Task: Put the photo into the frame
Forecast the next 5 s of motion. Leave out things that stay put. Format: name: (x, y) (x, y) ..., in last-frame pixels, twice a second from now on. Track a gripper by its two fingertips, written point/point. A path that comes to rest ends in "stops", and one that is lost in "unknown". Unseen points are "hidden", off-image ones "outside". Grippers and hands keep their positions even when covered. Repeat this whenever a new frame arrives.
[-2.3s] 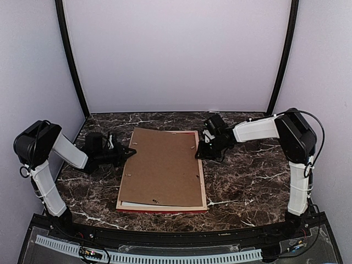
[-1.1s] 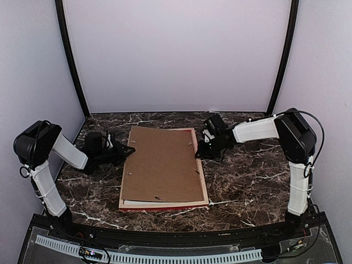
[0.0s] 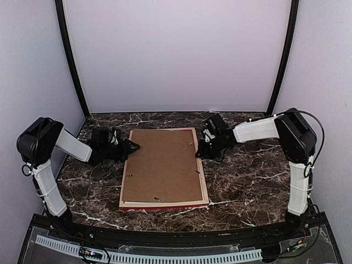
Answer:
wooden picture frame with red edge: (163, 166) (163, 166) (163, 167) (162, 168) (163, 168) (166, 170) (173, 175) stops
brown backing board: (162, 164) (163, 165) (163, 166) (162, 167) (163, 168) (166, 170) (173, 175) stops
robot's left gripper: (134, 153)/(140, 147) (135, 155)/(143, 149) (132, 158)/(143, 152) (129, 159)/(141, 153) (122, 157)/(137, 153) (115, 153)/(132, 150) (123, 153)/(139, 150) (129, 150)/(144, 149) (130, 155)/(145, 155) (132, 156)/(145, 158) (134, 157)/(142, 158)
robot's right gripper: (196, 156)/(200, 157) (196, 156)/(200, 157) (196, 157)/(200, 157) (195, 157)/(200, 158) (194, 157)/(200, 158) (200, 159)/(203, 160) (209, 167)/(212, 167) stops

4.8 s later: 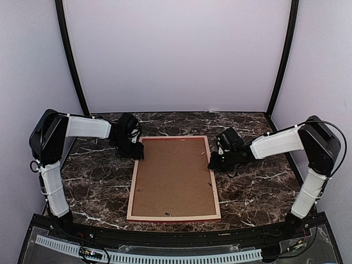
robot's left gripper: (133, 157)/(143, 158) (136, 157)/(141, 158) (135, 157)/(142, 158) (136, 157)/(141, 158) (133, 156)/(141, 157) (131, 150)/(142, 151) (130, 155)/(141, 157) (132, 159)/(143, 161) (133, 159)/(144, 160) (136, 156)/(142, 156) (137, 155)/(142, 155)

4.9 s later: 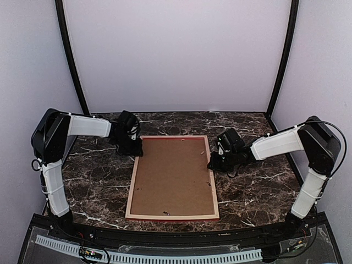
robot's left gripper: (137, 155)/(142, 155) (135, 156)/(144, 155) (134, 155)/(142, 154) (136, 154)/(141, 153) (134, 155)/(144, 152) (128, 147)/(141, 146) (131, 154)/(144, 153) (135, 154)/(142, 154) (137, 155)/(142, 154) (135, 156)/(143, 154) (133, 156)/(142, 155)

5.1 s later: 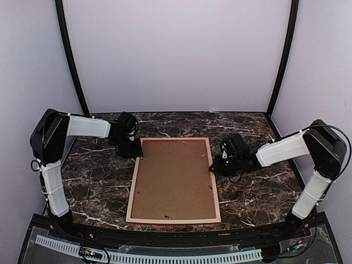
robot's left gripper: (133, 157)/(142, 155) (135, 157)/(140, 156) (135, 157)/(139, 157) (134, 158)/(142, 157) (135, 160)/(141, 159) (137, 159)/(141, 158) (136, 158)/(141, 157) (129, 157)/(140, 156) (130, 175)/(145, 179) (128, 187)/(143, 194) (128, 188)/(142, 194)

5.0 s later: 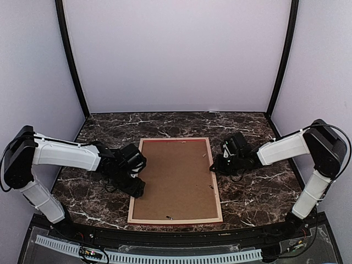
robot's left gripper: (128, 188)/(142, 194) (132, 187)/(142, 191) (133, 188)/(140, 190) (134, 191)/(140, 191) (133, 193)/(139, 194) (130, 182)/(142, 183) (132, 177)/(140, 178) (134, 176)/(140, 176) (132, 160)/(144, 161) (127, 152)/(139, 153) (127, 153)/(139, 154)

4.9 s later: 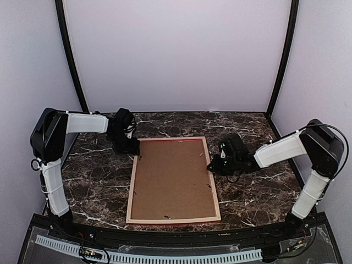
robot's left gripper: (127, 153)/(139, 154) (128, 155)/(139, 157) (131, 159)/(142, 160) (132, 160)/(139, 161) (132, 161)/(138, 162) (132, 162)/(137, 162) (131, 162)/(137, 162) (131, 164)/(137, 164) (131, 164)/(136, 164) (130, 163)/(135, 163) (125, 163)/(135, 164)

